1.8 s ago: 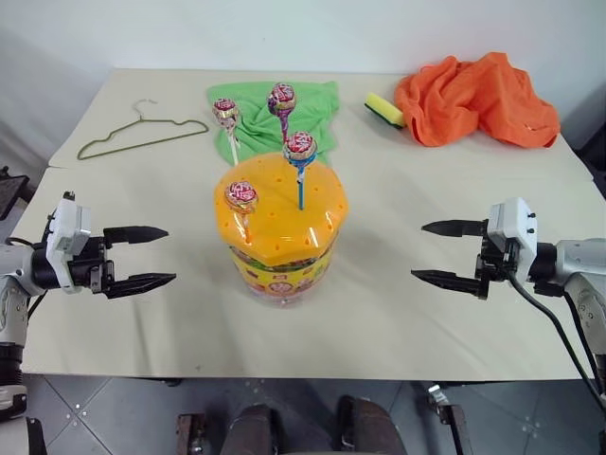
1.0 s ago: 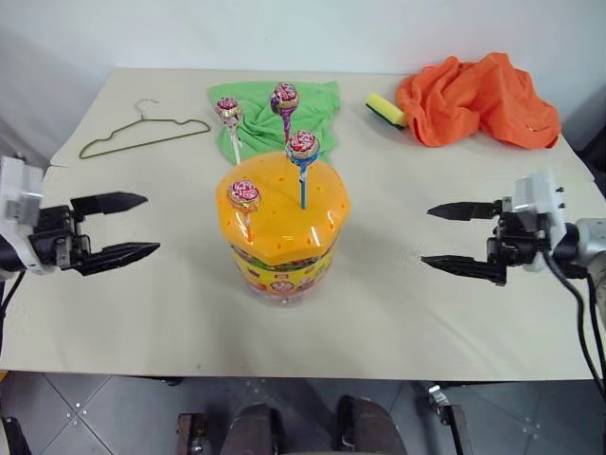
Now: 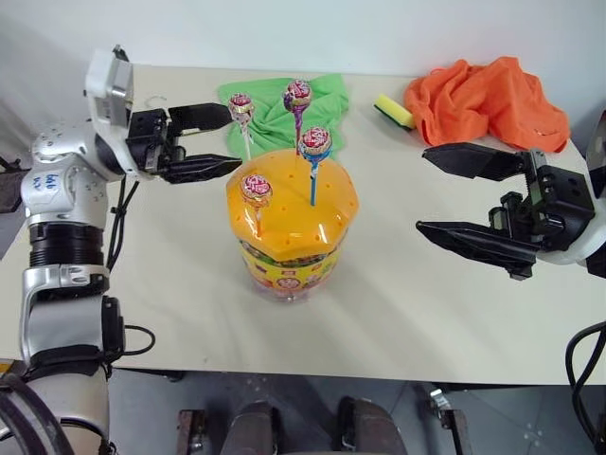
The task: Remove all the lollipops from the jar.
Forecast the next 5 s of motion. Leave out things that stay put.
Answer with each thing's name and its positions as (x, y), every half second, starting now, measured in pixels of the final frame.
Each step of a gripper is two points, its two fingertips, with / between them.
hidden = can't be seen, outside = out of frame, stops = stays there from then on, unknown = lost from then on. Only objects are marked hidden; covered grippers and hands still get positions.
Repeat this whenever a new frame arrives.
white-stick lollipop: (243, 122) (230, 59) (170, 78) (105, 208) (88, 240) stops
orange lollipop: (257, 201) (240, 193) (227, 192) (231, 191) (231, 191) (231, 190) (233, 190) (231, 192) (227, 197) (216, 122) (186, 154)
blue lollipop: (314, 159) (306, 159) (291, 158) stops
left gripper: (235, 114)/(243, 162) (235, 50)/(241, 70) (178, 77)/(180, 82) (114, 214)/(115, 217) (113, 227)/(118, 233) (142, 181)/(153, 203) (194, 143)/(197, 196) (240, 172)/(226, 231) (248, 199)/(241, 221) (231, 125)/(233, 133) (200, 154)/(202, 161)
right gripper: (422, 155)/(416, 225) (428, 150)/(418, 221) (433, 143)/(422, 215) (422, 148)/(416, 215) (421, 145)/(416, 209) (426, 141)/(420, 204) (424, 154)/(420, 220) (421, 167)/(418, 235) (419, 171)/(415, 239) (419, 168)/(419, 238) (414, 164)/(413, 233)

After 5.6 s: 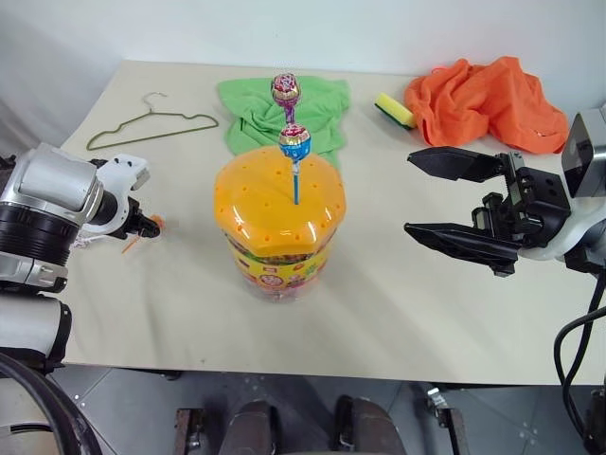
orange lollipop: (145, 232) (117, 212) hidden (112, 211) (112, 211) (109, 213) (110, 213) (111, 211) (111, 211) (100, 217) (100, 217)
blue lollipop: (294, 158) (293, 158) (293, 157) (281, 159) (322, 90) (412, 144) (467, 222) (468, 239) (465, 238) (458, 237) hidden
purple lollipop: (287, 106) (284, 105) (284, 105) (274, 107) (275, 108) (270, 108) (272, 108) (273, 108) (271, 108) (260, 110) (260, 110)
left gripper: (157, 227)/(159, 232) (149, 181)/(182, 202) (189, 153)/(183, 208) (178, 178)/(167, 240) (172, 165)/(160, 230) (164, 158)/(150, 226) (161, 160)/(146, 227) (164, 158)/(149, 224) (169, 144)/(155, 209) (137, 163)/(127, 227) (129, 175)/(123, 243)
right gripper: (407, 158)/(404, 227) (405, 162)/(401, 228) (329, 172)/(326, 241) (266, 175)/(268, 220) (297, 115)/(296, 136) (394, 163)/(394, 169) (459, 231)/(458, 234) (442, 210)/(434, 226) (395, 118)/(374, 164) (286, 118)/(276, 164) (243, 114)/(241, 134)

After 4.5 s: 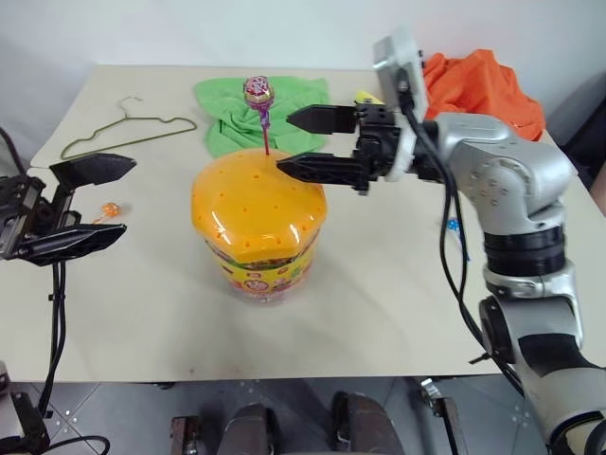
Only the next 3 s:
purple lollipop: (260, 110) (260, 110) (386, 87) (481, 147) hidden hidden (513, 258)
left gripper: (137, 163)/(127, 227) (129, 175)/(123, 243) (138, 171)/(128, 236) (145, 172)/(135, 232) (150, 185)/(150, 232) (155, 197)/(164, 232) (159, 210)/(171, 241)
right gripper: (286, 118)/(276, 164) (243, 114)/(241, 134) (368, 92)/(367, 102) (466, 157)/(464, 163) (447, 195)/(442, 213) (429, 232)/(420, 263) (404, 258)/(397, 297)

